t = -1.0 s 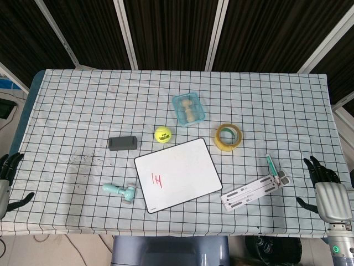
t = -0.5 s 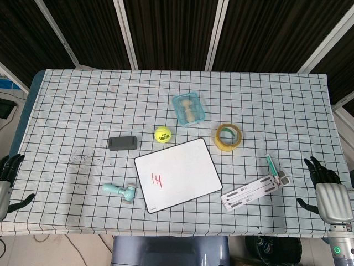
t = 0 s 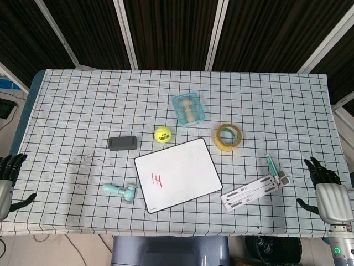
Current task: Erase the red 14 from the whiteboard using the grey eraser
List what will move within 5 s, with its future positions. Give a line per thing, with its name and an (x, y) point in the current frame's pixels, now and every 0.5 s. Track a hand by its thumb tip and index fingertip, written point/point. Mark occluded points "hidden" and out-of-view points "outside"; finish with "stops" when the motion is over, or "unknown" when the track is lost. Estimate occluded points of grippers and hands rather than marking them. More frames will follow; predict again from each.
left robot hand: (36, 194)/(27, 155) (56, 186)/(54, 147) (75, 169)/(79, 131) (93, 160)/(99, 123) (113, 157)/(121, 124) (117, 154)/(126, 125) (116, 152)/(122, 127) (118, 152)/(126, 131) (117, 152)/(126, 131) (118, 152)/(127, 131) (122, 152)/(131, 131)

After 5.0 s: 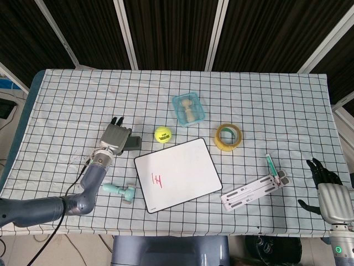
grey eraser: (127, 144) (141, 152) (157, 162) (159, 167) (159, 169) (158, 180) (160, 188) (162, 178) (157, 163) (129, 145) (107, 146)
left robot hand: (122, 152)/(131, 131) (134, 161)/(145, 140) (149, 170)/(163, 151) (152, 174)/(166, 157) (151, 176)/(165, 158) (151, 186)/(166, 170) (153, 193)/(169, 179) (154, 184)/(170, 169) (149, 170)/(164, 152) (121, 154)/(134, 133) (100, 155)/(111, 135)

